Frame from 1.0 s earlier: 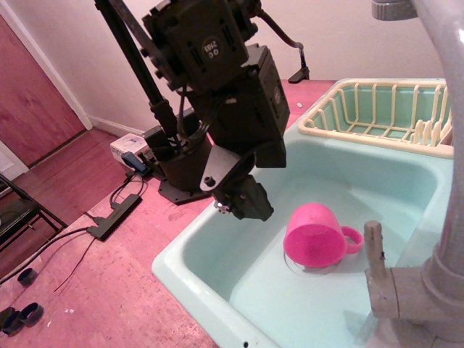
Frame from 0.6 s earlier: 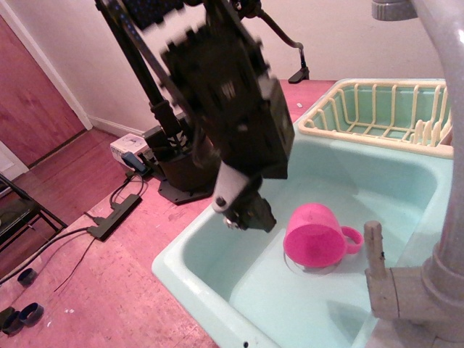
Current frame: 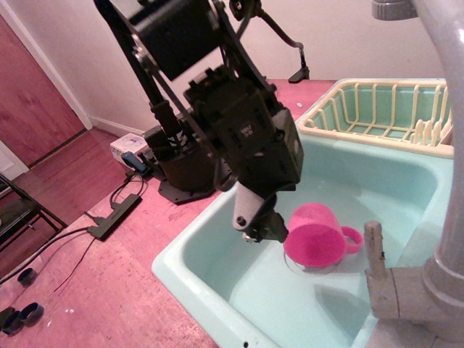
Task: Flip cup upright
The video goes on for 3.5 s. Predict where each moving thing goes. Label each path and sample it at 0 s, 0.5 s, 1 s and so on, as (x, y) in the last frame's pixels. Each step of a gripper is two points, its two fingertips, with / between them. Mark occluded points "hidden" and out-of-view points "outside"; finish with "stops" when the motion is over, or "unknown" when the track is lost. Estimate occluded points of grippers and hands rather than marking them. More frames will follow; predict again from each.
pink plastic cup: (318, 236) (318, 237) (317, 241) (305, 251) (307, 261) (308, 265) stops
black robot gripper: (282, 241)/(287, 232) (304, 247)/(308, 238) (312, 241)/(315, 233) (308, 235)/(311, 226) (297, 248)/(300, 240) (286, 243)/(289, 234) (291, 224)/(294, 217) (291, 224)/(294, 217)

